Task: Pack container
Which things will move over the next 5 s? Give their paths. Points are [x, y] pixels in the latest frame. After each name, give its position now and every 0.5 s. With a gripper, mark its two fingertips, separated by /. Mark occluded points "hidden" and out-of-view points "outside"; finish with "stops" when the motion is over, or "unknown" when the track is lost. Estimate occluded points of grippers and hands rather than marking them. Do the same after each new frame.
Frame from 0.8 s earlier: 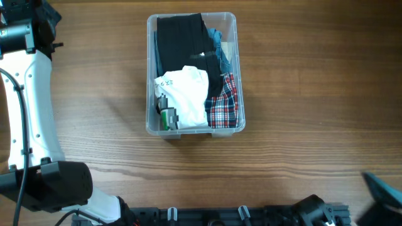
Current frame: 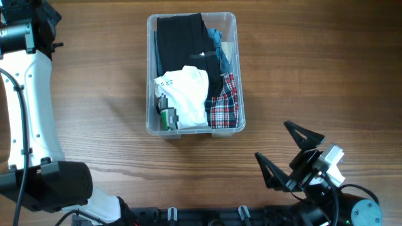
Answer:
robot's left gripper: [2, 39]/[33, 12] [2, 39]/[33, 12] [2, 38]/[33, 12] [2, 39]/[33, 12] [2, 39]/[33, 12] [2, 39]/[33, 12] [2, 39]/[33, 12] [2, 39]/[33, 12] [2, 39]/[33, 12] [3, 38]/[34, 12] [6, 21]/outside
robot's right gripper: [258, 151]/[285, 122] [267, 137]/[297, 115] [282, 120]/[312, 107] [278, 116]/[294, 119] [271, 120]/[304, 114] [279, 119]/[315, 112] [290, 116]/[326, 114] [287, 118]/[324, 112] stops

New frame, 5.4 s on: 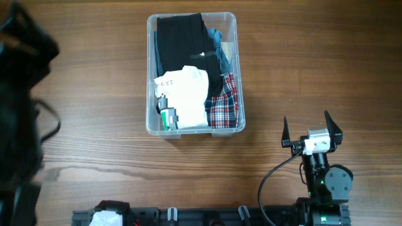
robot's left gripper: outside/[12, 6] [13, 132]/[52, 103] [70, 146]/[88, 124] [90, 125]/[106, 111] [104, 121]/[136, 118] [105, 120]/[140, 121] [105, 120]/[139, 121] [98, 121]/[132, 119] stops

